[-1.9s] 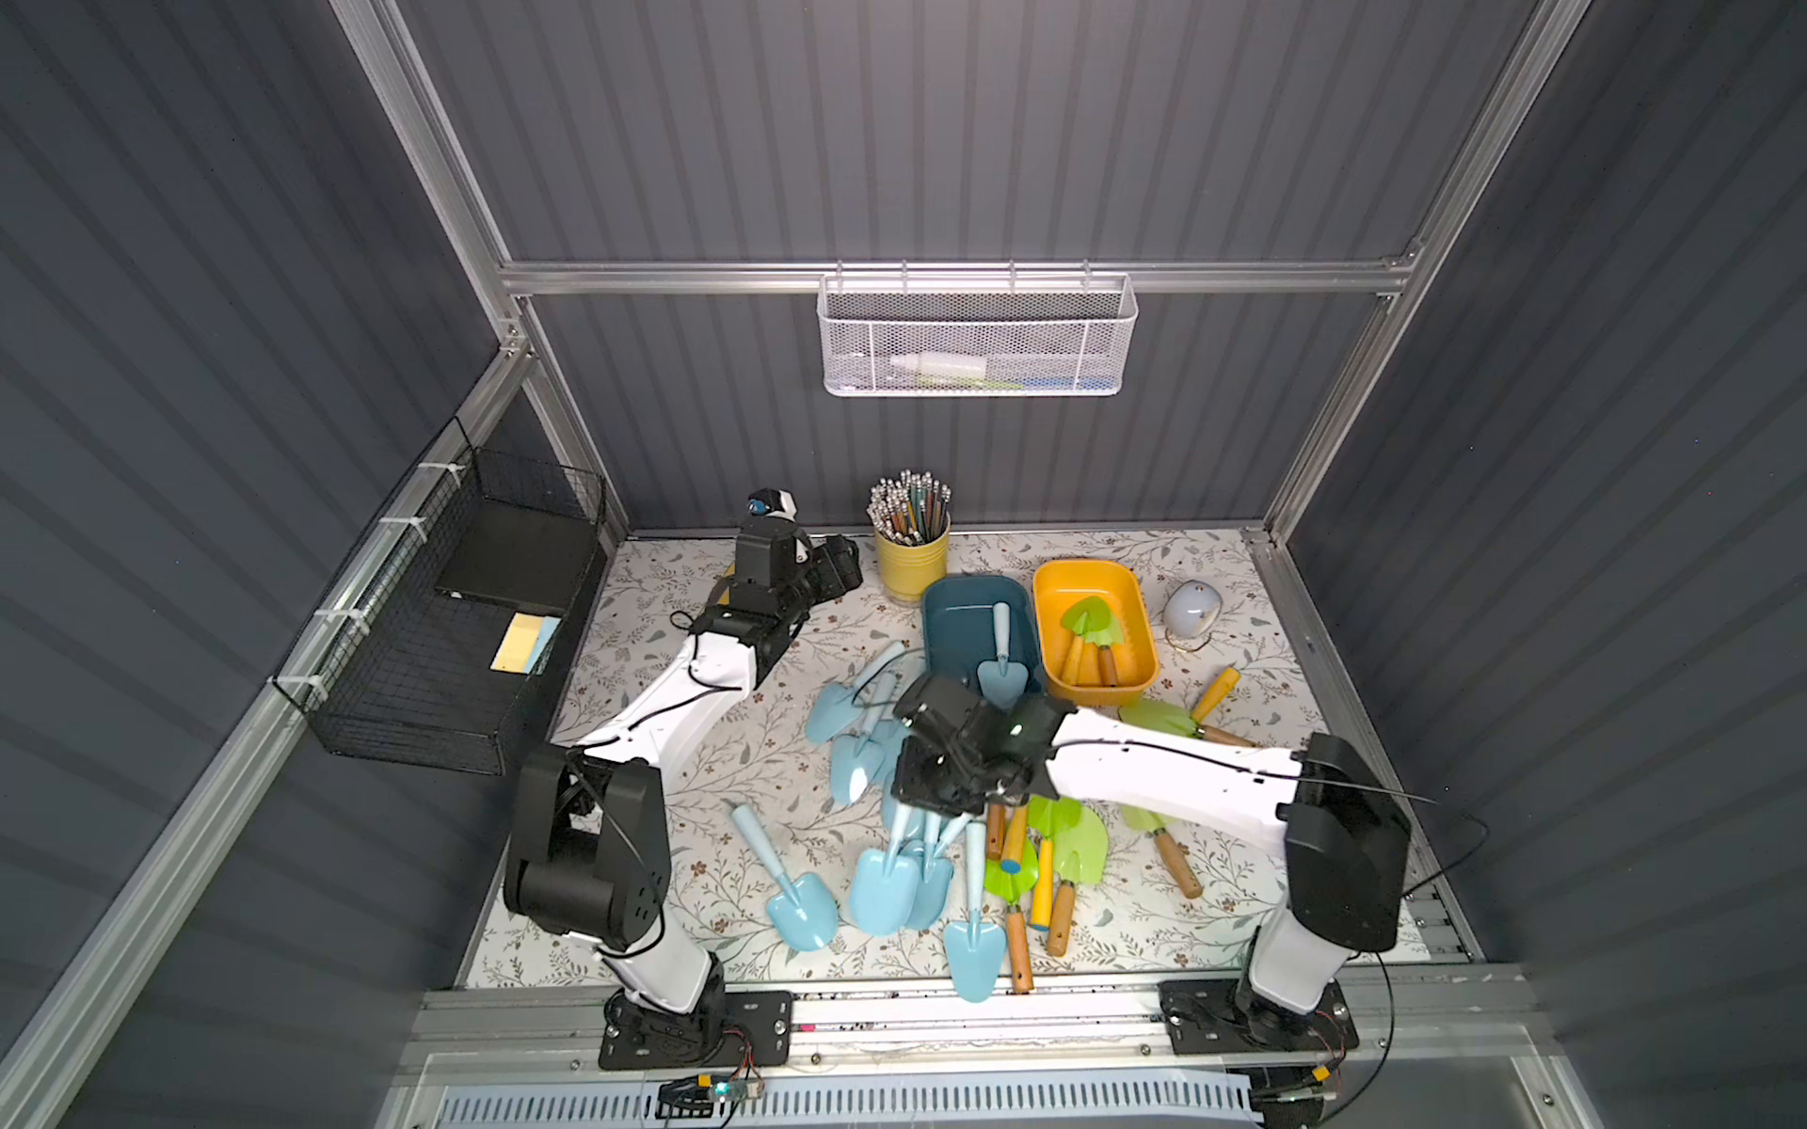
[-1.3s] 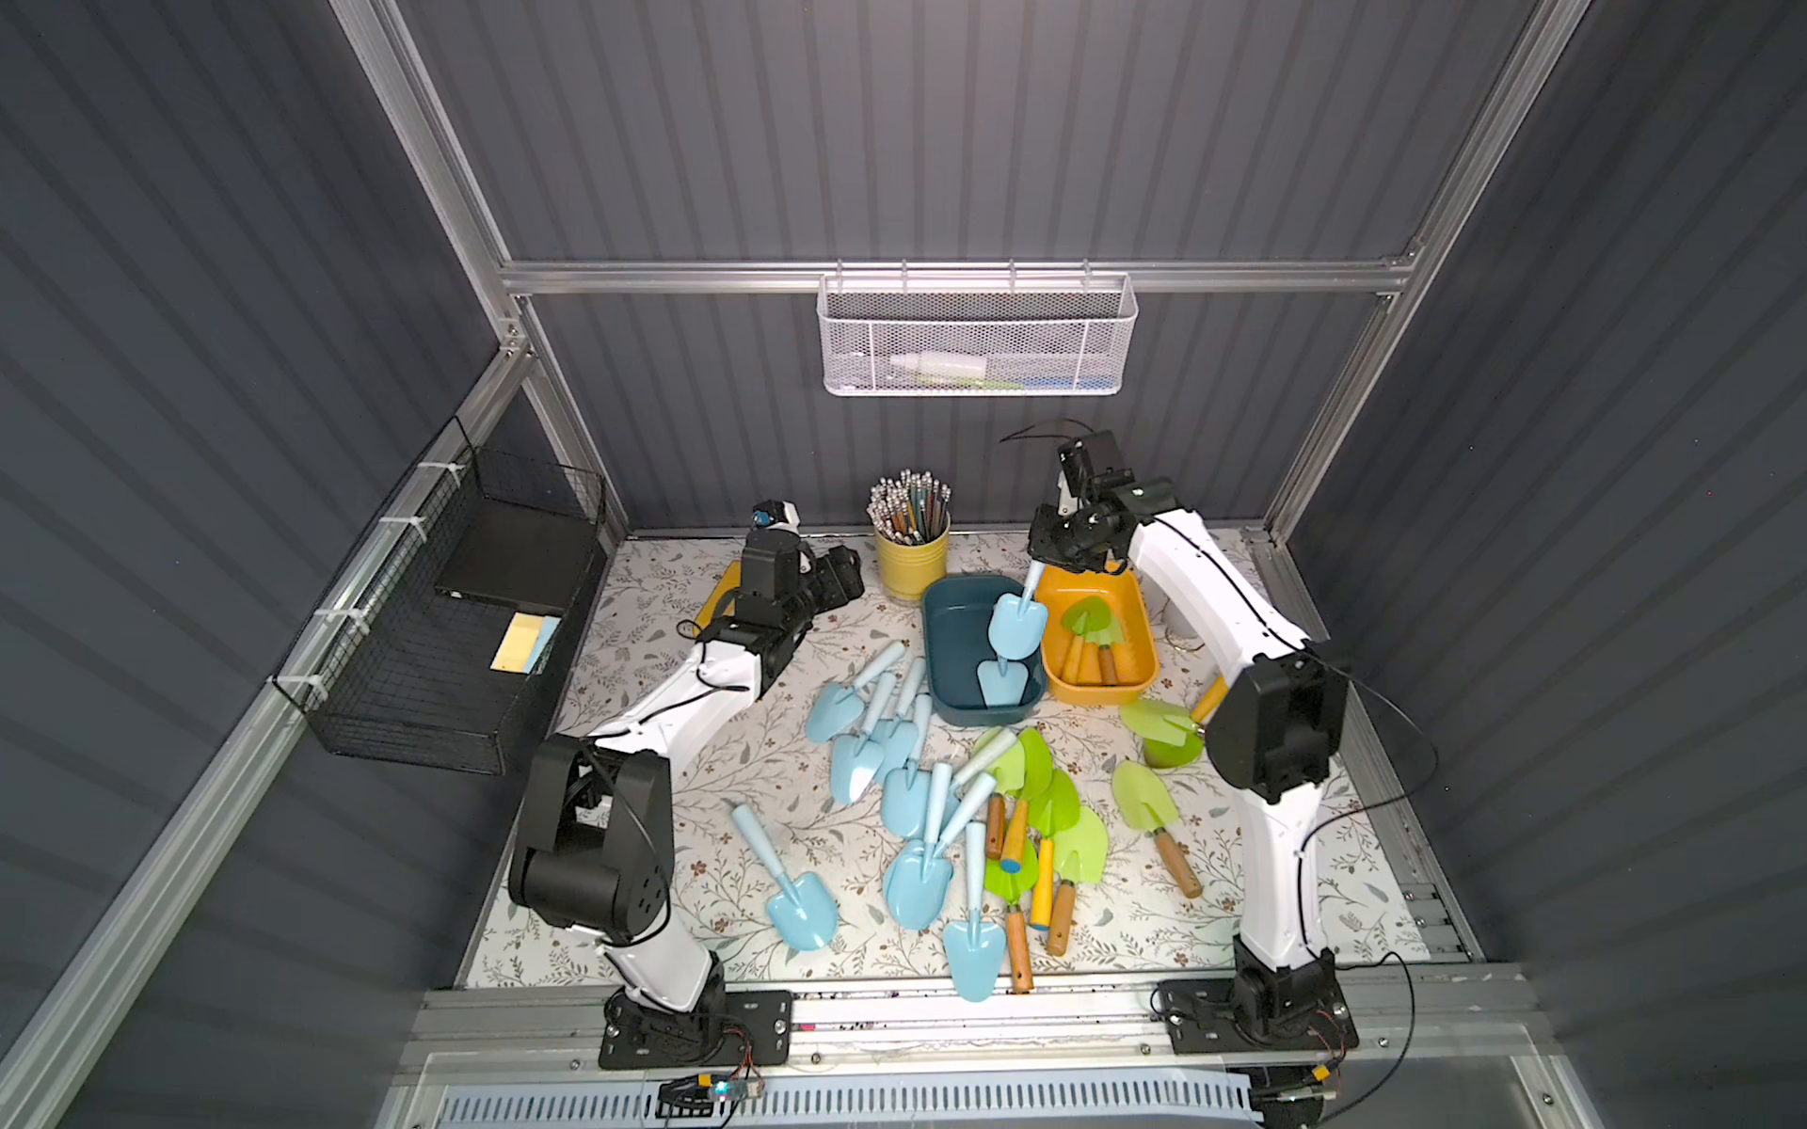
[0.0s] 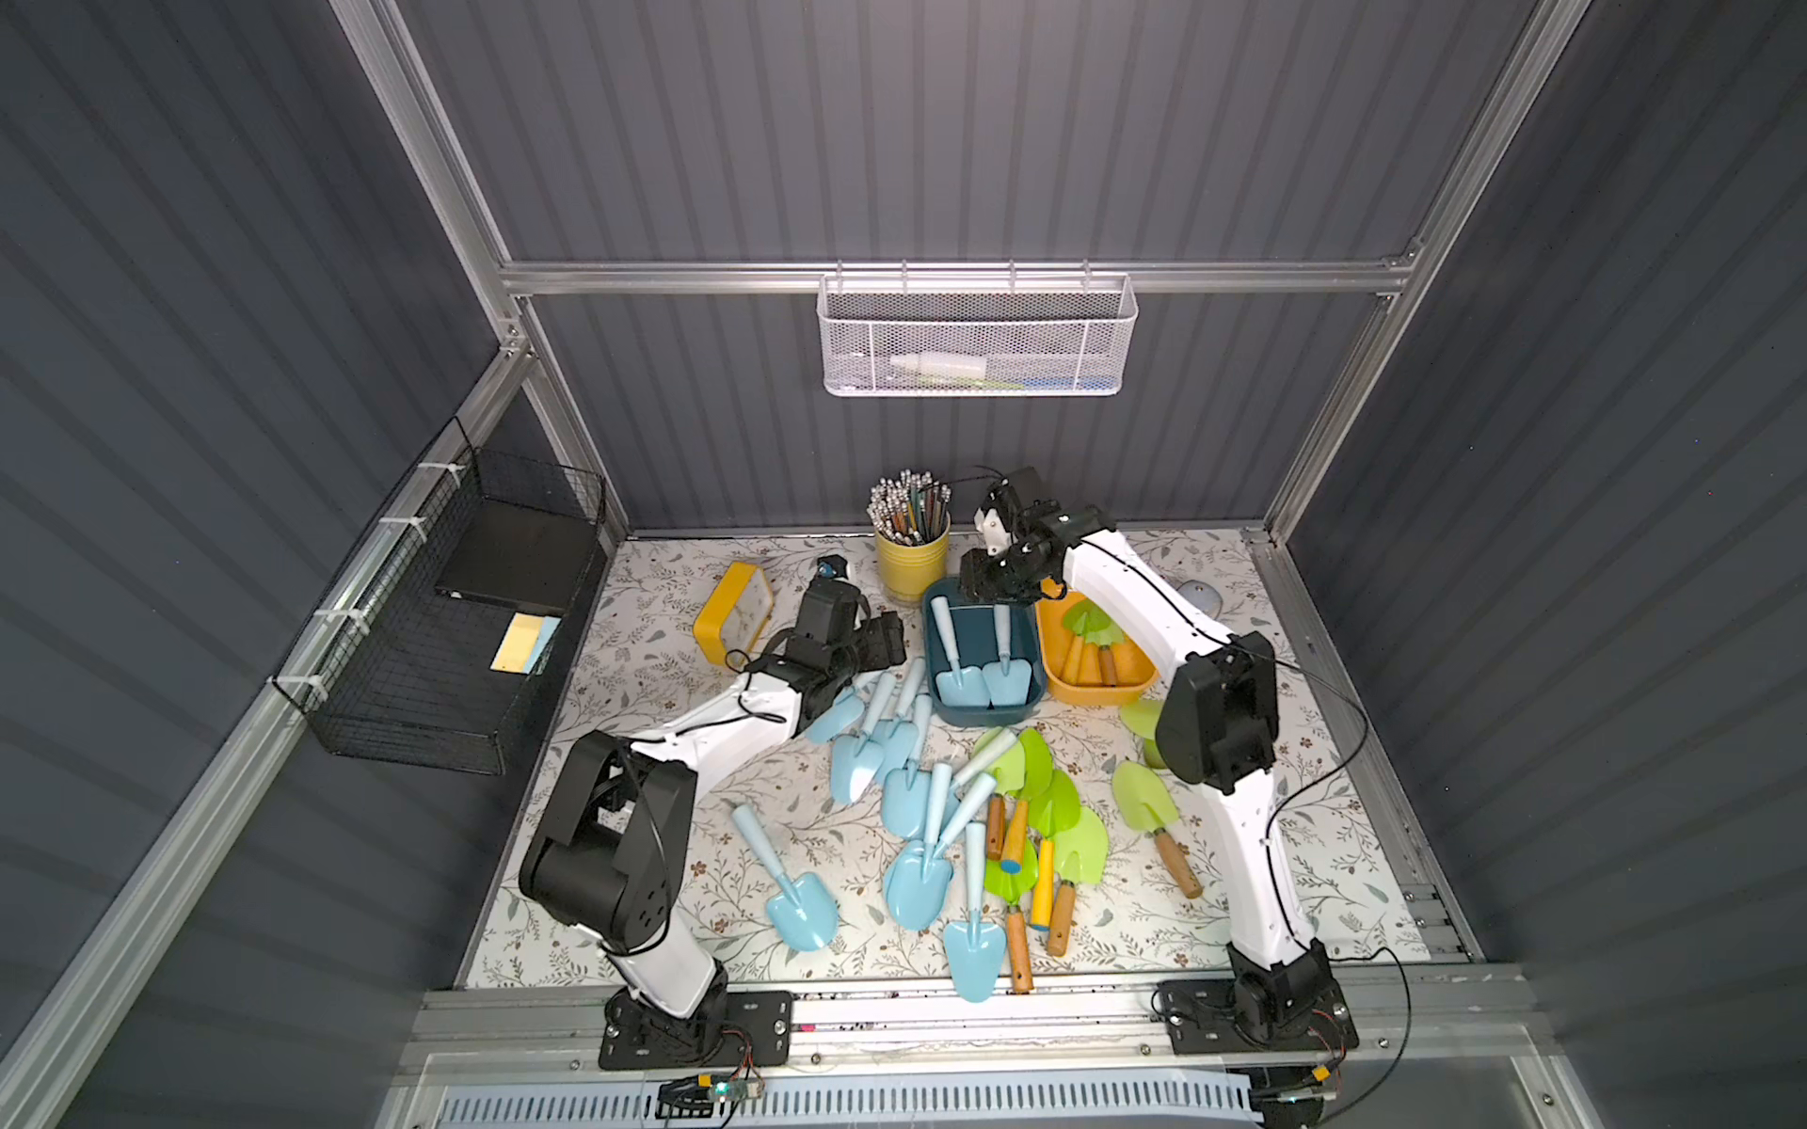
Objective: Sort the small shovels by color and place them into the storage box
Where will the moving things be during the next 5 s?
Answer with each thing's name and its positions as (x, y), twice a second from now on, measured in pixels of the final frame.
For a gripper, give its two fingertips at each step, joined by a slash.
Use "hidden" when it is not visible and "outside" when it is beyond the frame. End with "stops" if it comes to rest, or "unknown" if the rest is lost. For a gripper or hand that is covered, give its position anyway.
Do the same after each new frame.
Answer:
light blue shovel: (974, 929) (974, 929) (974, 929) (975, 925) (980, 910) (971, 761) (981, 653) (983, 653) (969, 663) stops
left gripper: (898, 615)/(903, 658) (898, 615)/(903, 658) (894, 614)/(900, 657) (892, 610)/(898, 652) (892, 610)/(898, 652) (896, 606)/(901, 649) (906, 596)/(912, 638) (935, 605)/(939, 648) (992, 646)/(990, 688) (1054, 706)/(1044, 747) (1076, 762)/(1064, 802)
right gripper: (963, 584)/(994, 596) (943, 768)/(974, 779) (955, 892)/(991, 889) (958, 888)/(991, 886) (961, 869)/(989, 870) (961, 720)/(983, 725) (975, 615)/(997, 619) (976, 608)/(1002, 614) (986, 594)/(1017, 603) (1028, 585)/(1057, 598) (1057, 622)/(1082, 639)

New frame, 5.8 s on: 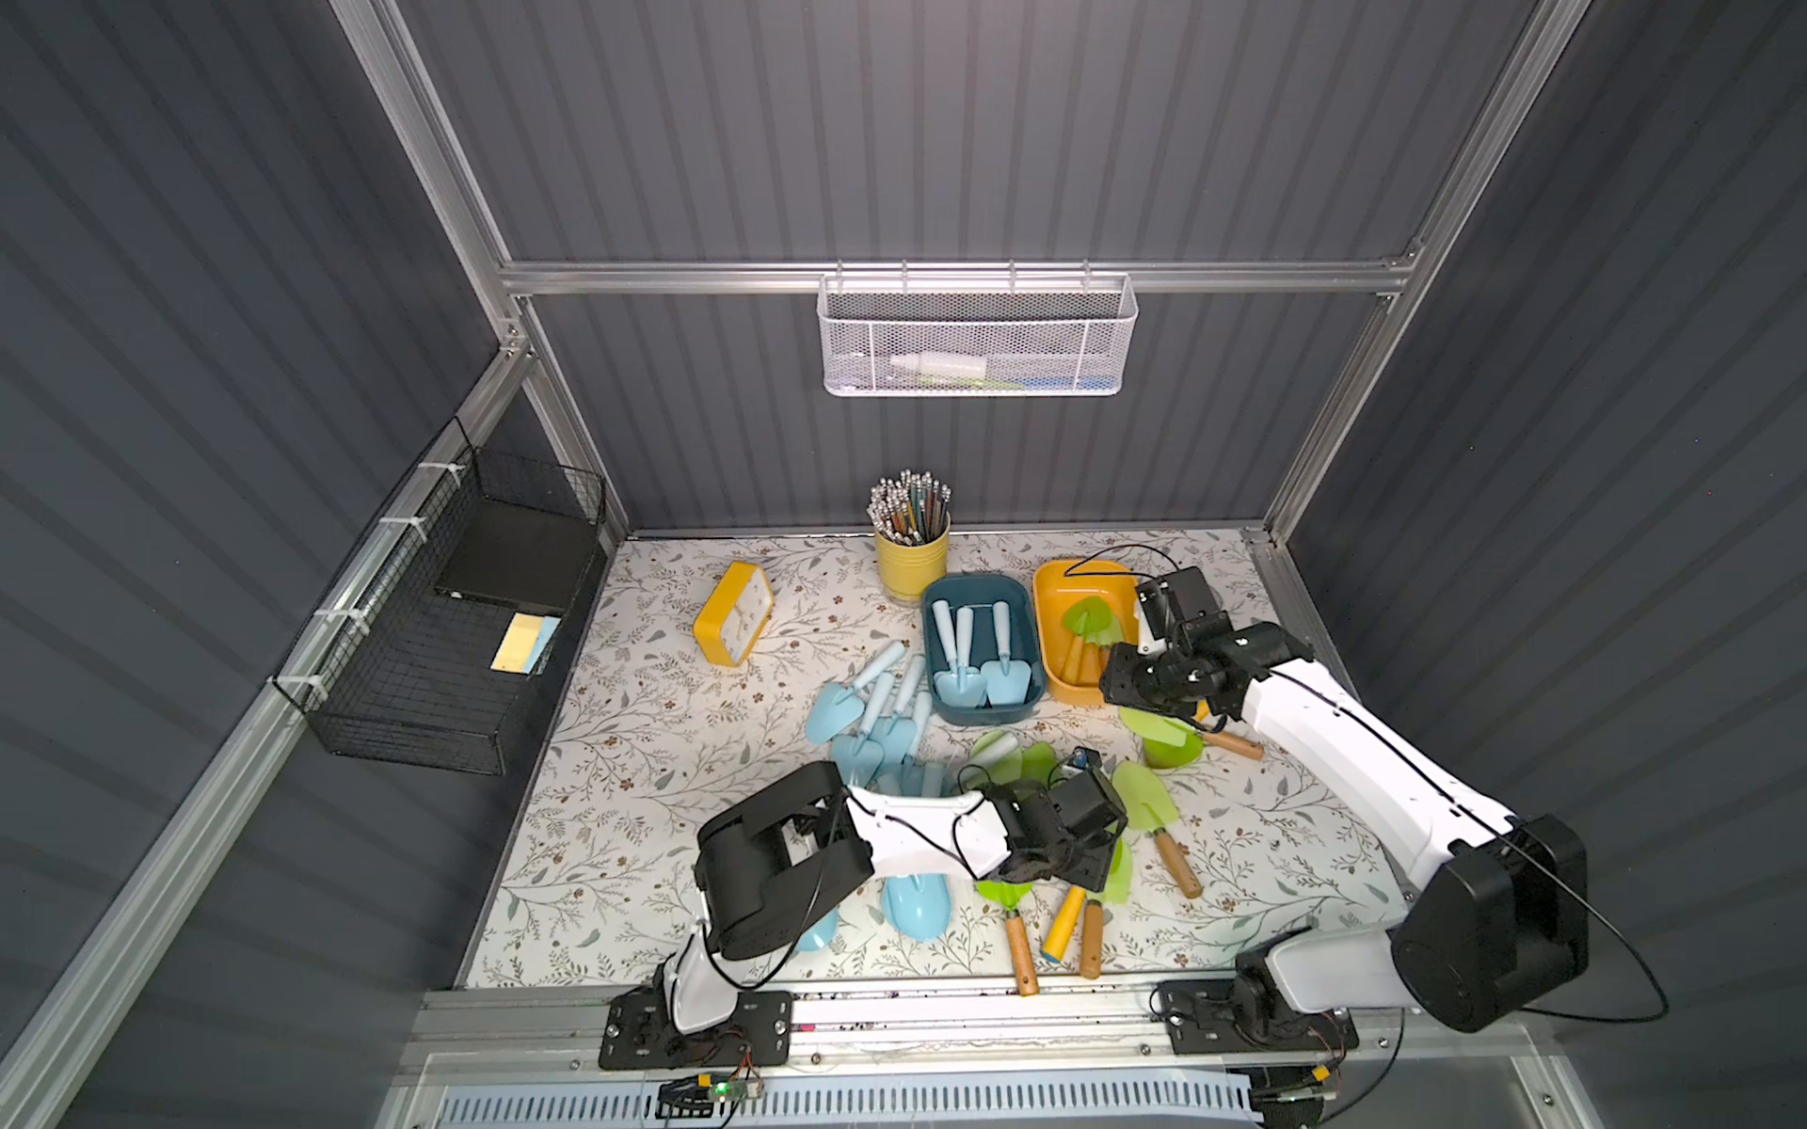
green shovel with yellow handle: (1084, 872) (1085, 815) (1064, 754) (1052, 763) (1056, 735) (1045, 599) (1064, 576) (1082, 583) (1087, 589) (1082, 601) (1077, 618)
pale green shovel with wooden handle: (1101, 892) (1110, 841) (1088, 765) stops
pale green shovel with wooden handle: (1155, 821) (1173, 817) (1197, 810) stops
left gripper: (1112, 852)/(1095, 889) (1123, 795)/(1103, 826) (1097, 732)/(1073, 759) (1084, 744)/(1059, 768) (1092, 720)/(1063, 741) (1075, 584)/(1046, 593) (1092, 556)/(1067, 575) (1112, 560)/(1086, 587) (1117, 568)/(1090, 596) (1111, 581)/(1086, 609) (1109, 593)/(1085, 622)
right gripper: (1104, 680)/(1121, 706) (1110, 676)/(1127, 703) (1114, 668)/(1131, 697) (1112, 673)/(1129, 701) (1114, 675)/(1131, 703) (1151, 636)/(1170, 665) (1177, 616)/(1196, 644) (1173, 619)/(1193, 647) (1163, 631)/(1183, 660) (1158, 643)/(1178, 670) (1154, 651)/(1174, 676)

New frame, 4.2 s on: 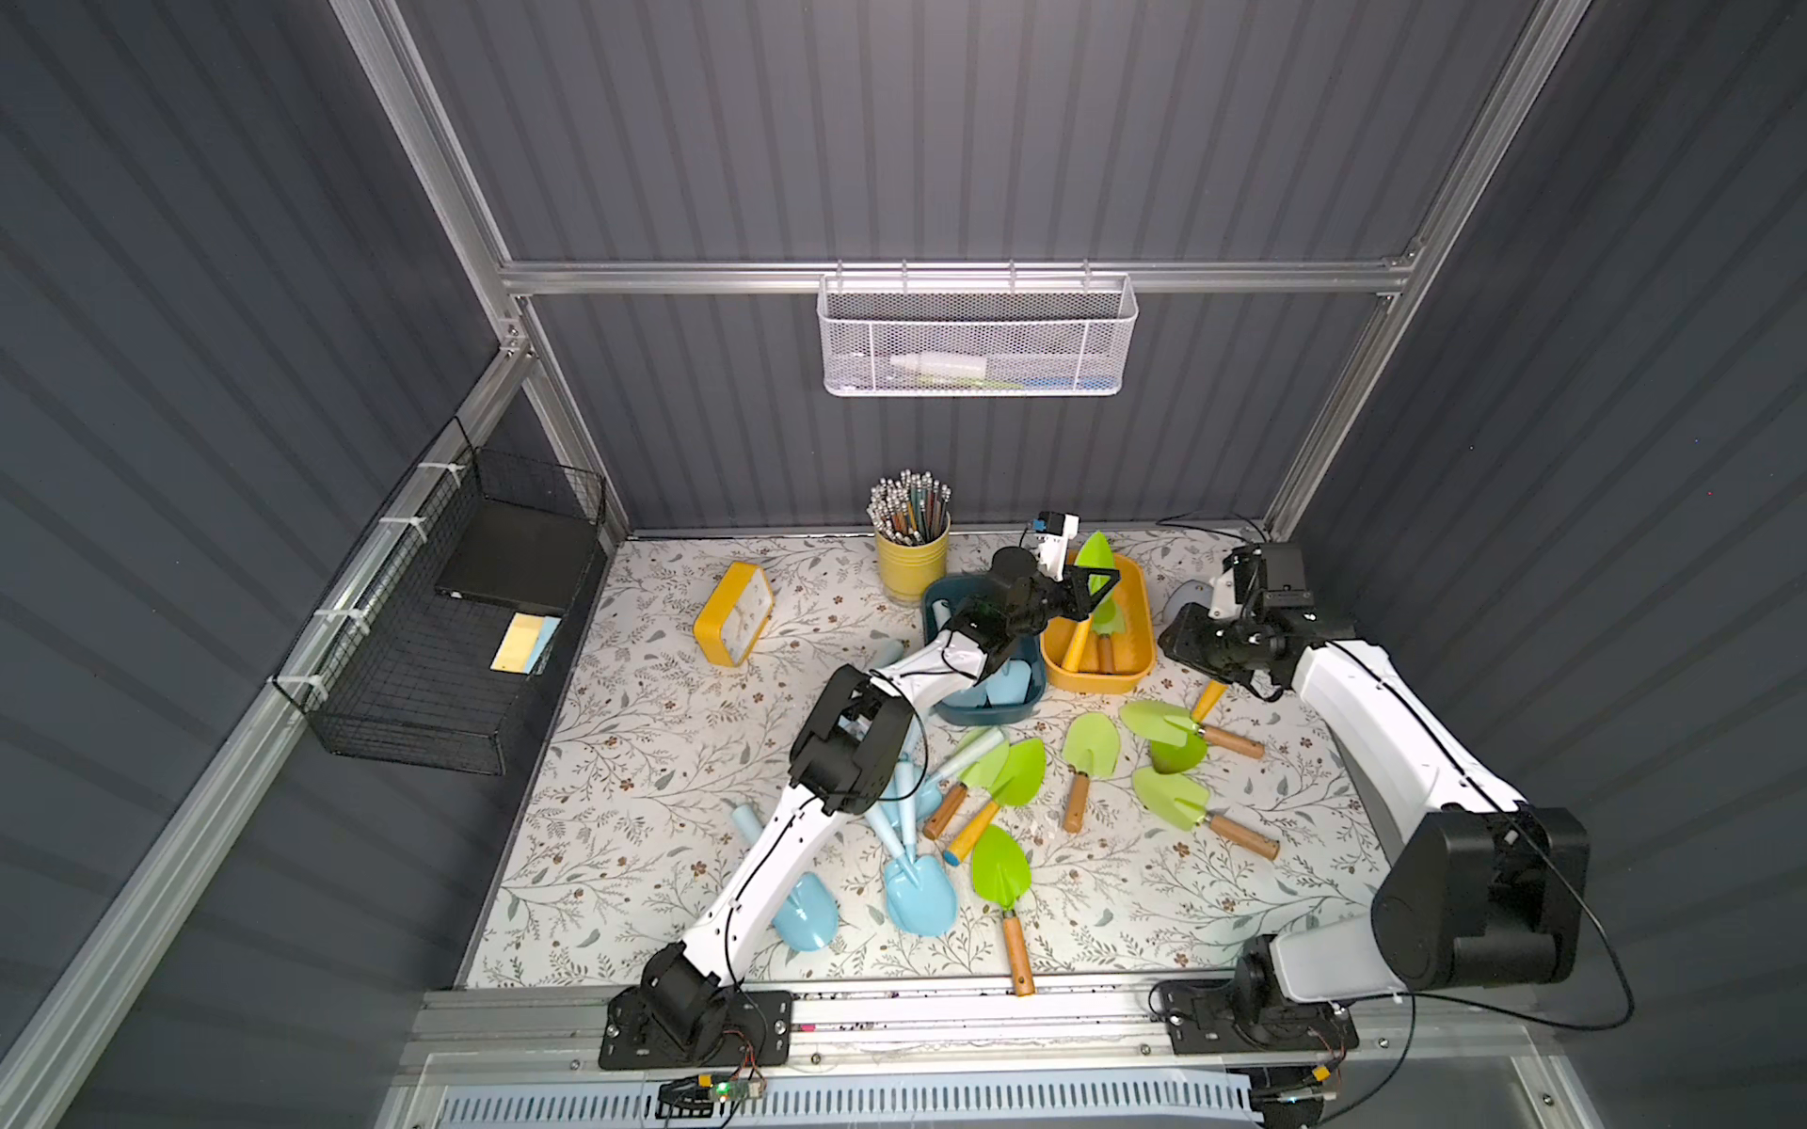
green shovel with yellow handle: (1087, 596) (1077, 606) (1080, 630) stops
green shovel with wooden handle: (1008, 903) (1008, 903) (1008, 903) (1008, 903) (1008, 903) (1008, 903) (1008, 903) (1008, 903) (1008, 903) (1032, 794) (1066, 643)
left gripper: (1115, 576)/(1090, 604) (1108, 586)/(1082, 614) (1111, 601)/(1089, 631) (1108, 596)/(1089, 629) (1037, 563)/(1031, 603) (1004, 557)/(1004, 599) (999, 559)/(999, 601) (969, 566)/(969, 608) (942, 559)/(943, 601) (936, 555)/(939, 597) (939, 569)/(942, 611)
right gripper: (1160, 638)/(1180, 666) (1156, 648)/(1175, 674) (1153, 653)/(1173, 678) (1148, 661)/(1170, 687) (1084, 757)/(1113, 780) (1054, 807)/(1088, 829) (1053, 817)/(1087, 836) (1011, 875)/(1047, 885) (989, 934)/(1025, 936) (1018, 838)/(1047, 842) (1053, 676)/(1077, 684)

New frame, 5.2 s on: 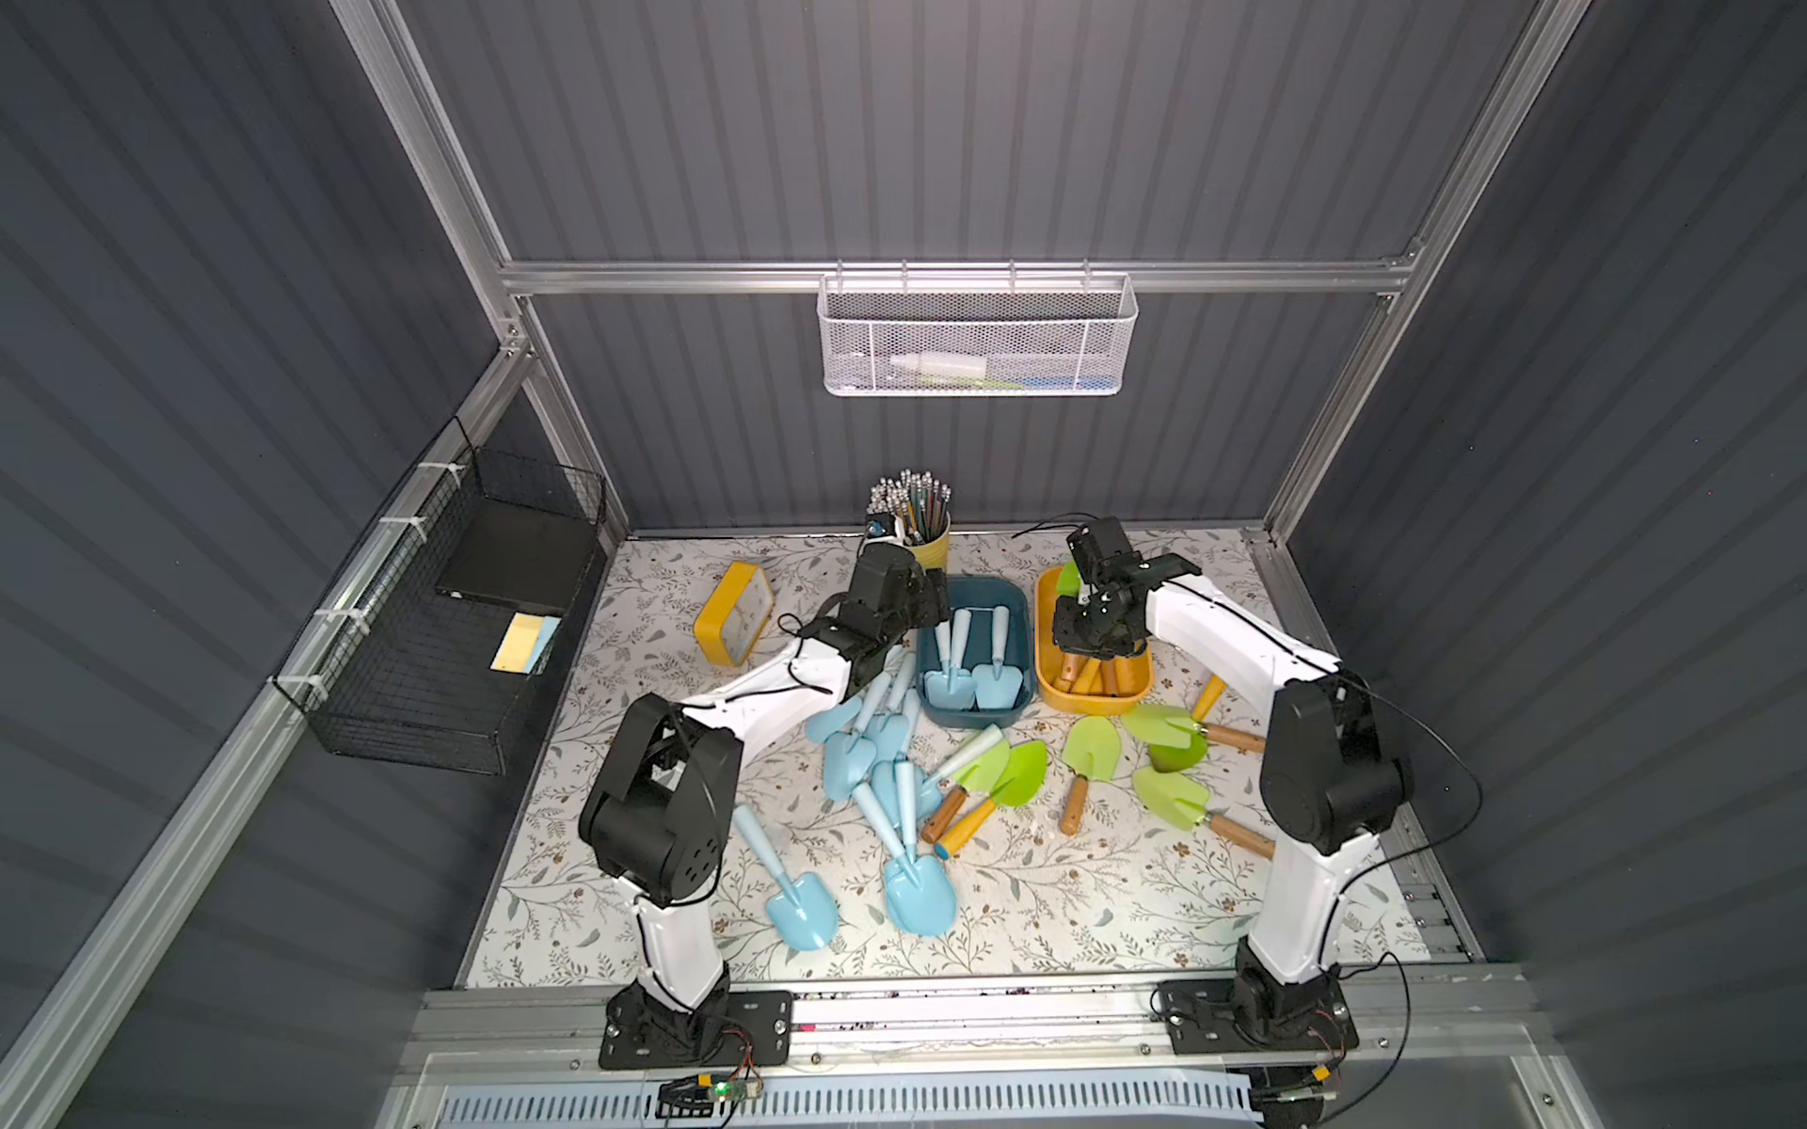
left gripper: (940, 576)/(943, 618) (947, 604)/(948, 644) (975, 644)/(972, 686) (968, 686)/(963, 728) (906, 717)/(909, 759) (870, 742)/(872, 782) (846, 736)/(833, 777) (833, 689)/(813, 727) (795, 594)/(776, 630) (723, 543)/(710, 582) (719, 540)/(716, 579)
right gripper: (1059, 641)/(1084, 649) (1071, 645)/(1094, 654) (1075, 641)/(1109, 655) (1084, 629)/(1115, 646) (1081, 641)/(1115, 658) (1073, 655)/(1107, 672) (1040, 669)/(1072, 686) (984, 695)/(1015, 711) (887, 752)/(918, 769) (783, 827)/(812, 847) (763, 838)/(788, 856)

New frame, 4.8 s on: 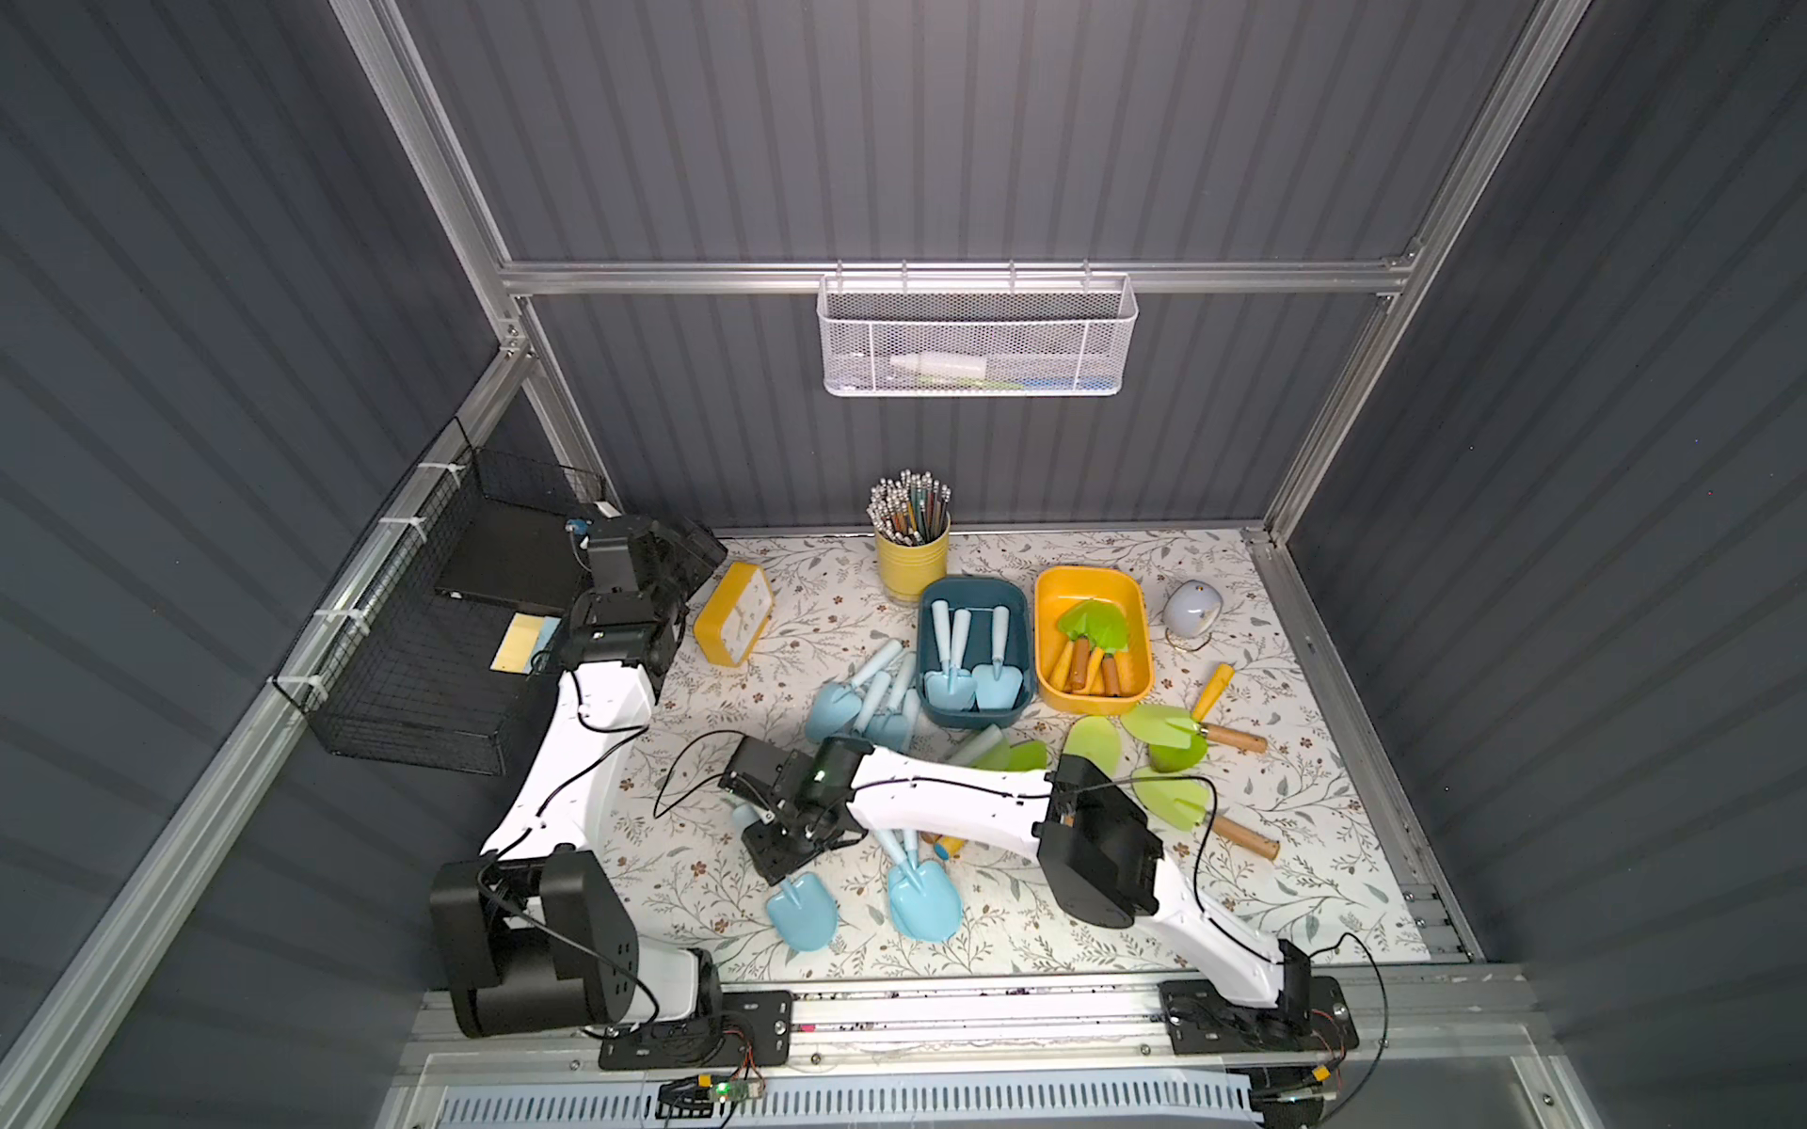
light blue square shovel: (791, 889) (821, 834) (851, 778) (970, 661) (986, 634) (969, 656) stops
left gripper: (717, 539)/(711, 579) (721, 542)/(726, 581) (725, 544)/(741, 584) (814, 559)/(823, 606) (888, 567)/(894, 612) (918, 585)/(921, 628) (927, 599)/(927, 641) (935, 605)/(935, 650) (939, 613)/(938, 658) stops
right gripper: (751, 855)/(776, 875) (788, 802)/(812, 819) (825, 749)/(848, 764) (957, 625)/(980, 632) (972, 602)/(995, 608) (955, 613)/(981, 622) (969, 621)/(1000, 633) (1064, 670)/(1093, 690) (1076, 747)/(1108, 767) (1056, 797)/(1093, 815) (1055, 828)/(1088, 844)

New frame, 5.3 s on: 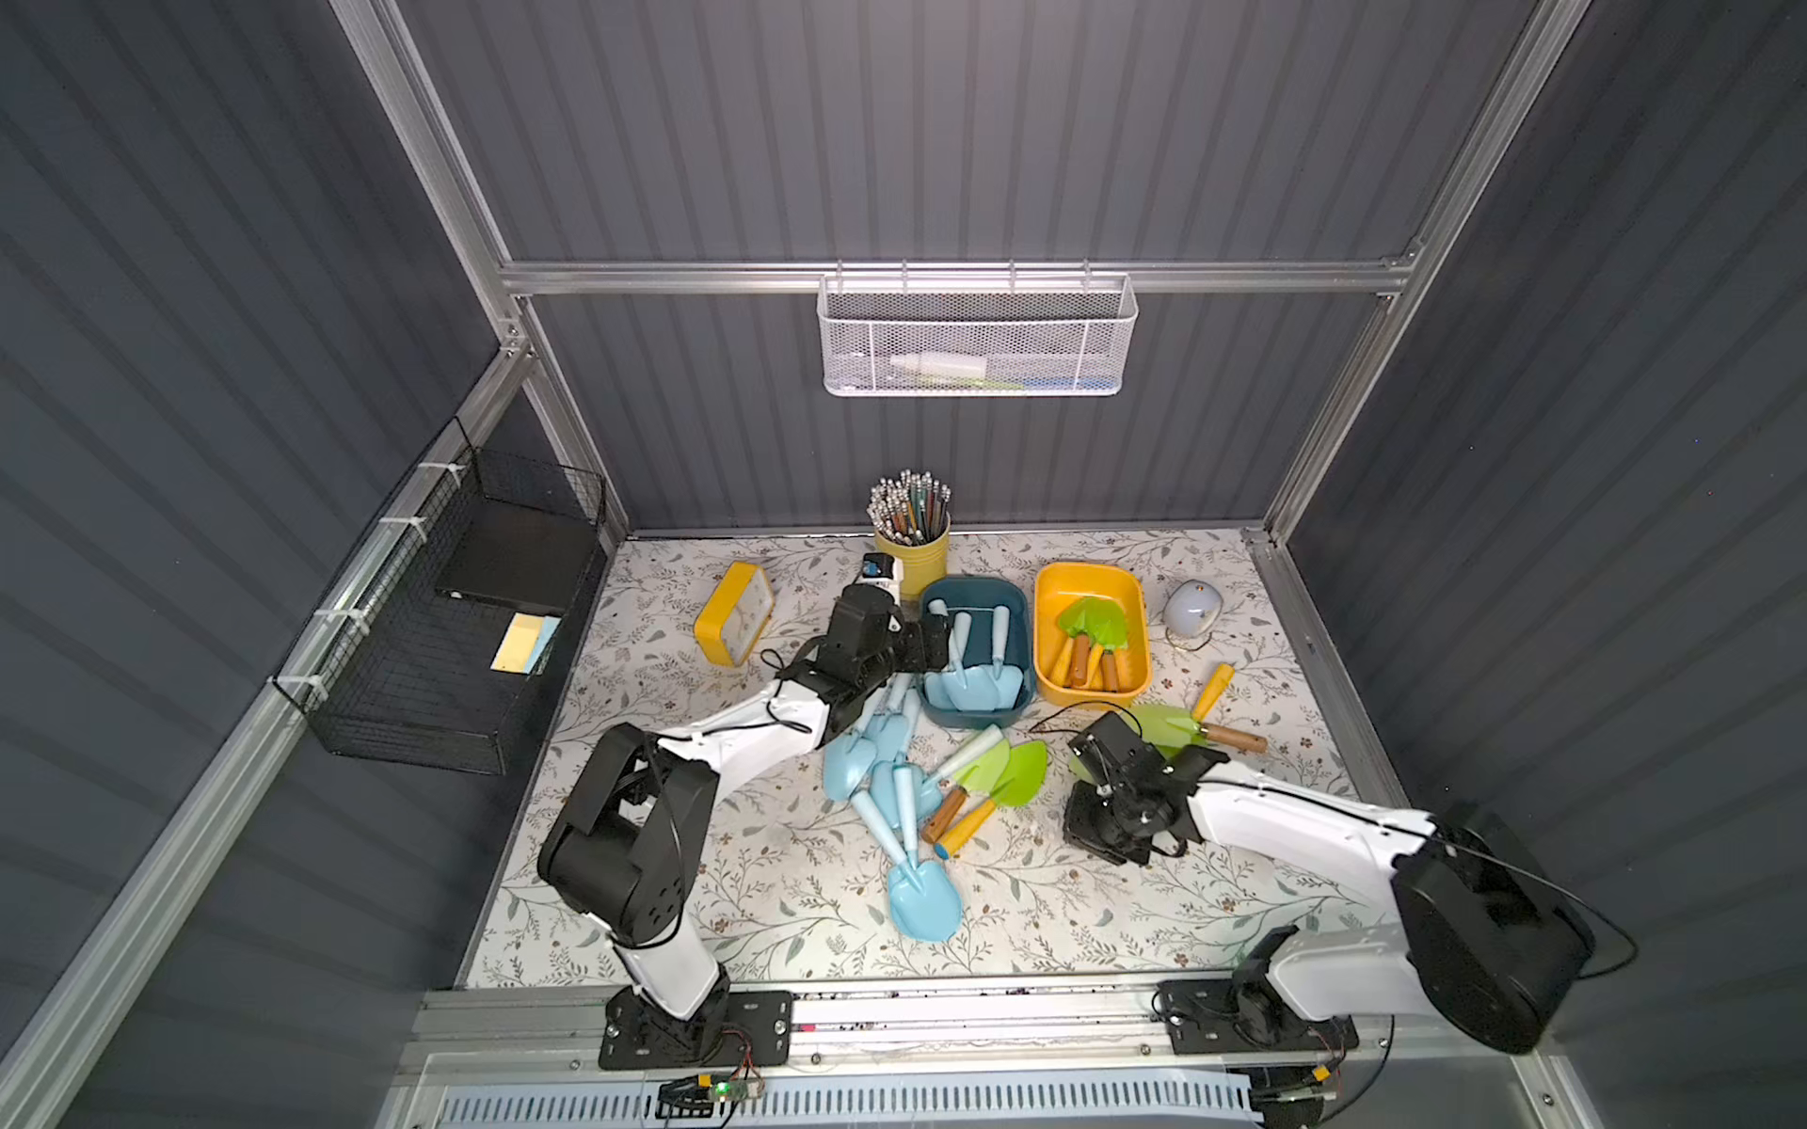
pale green shovel with wooden handle: (1087, 773) (1090, 748) (1058, 633) (1033, 607) (1031, 585) (1031, 577) (1030, 569) (1022, 570) (1012, 579) (1005, 598) (1002, 576)
left gripper: (946, 621)/(946, 666) (952, 618)/(949, 663) (967, 608)/(963, 649) (1009, 605)/(1001, 638) stops
right gripper: (1067, 833)/(1093, 847) (1059, 807)/(1079, 819) (1039, 680)/(1058, 694) (1027, 654)/(1041, 668) (1024, 637)/(1036, 654) (1022, 631)/(1033, 648) (1018, 627)/(1030, 644) (1013, 634)/(1025, 651) (1007, 650)/(1022, 667) (1000, 669)/(1020, 686) (988, 646)/(1011, 666)

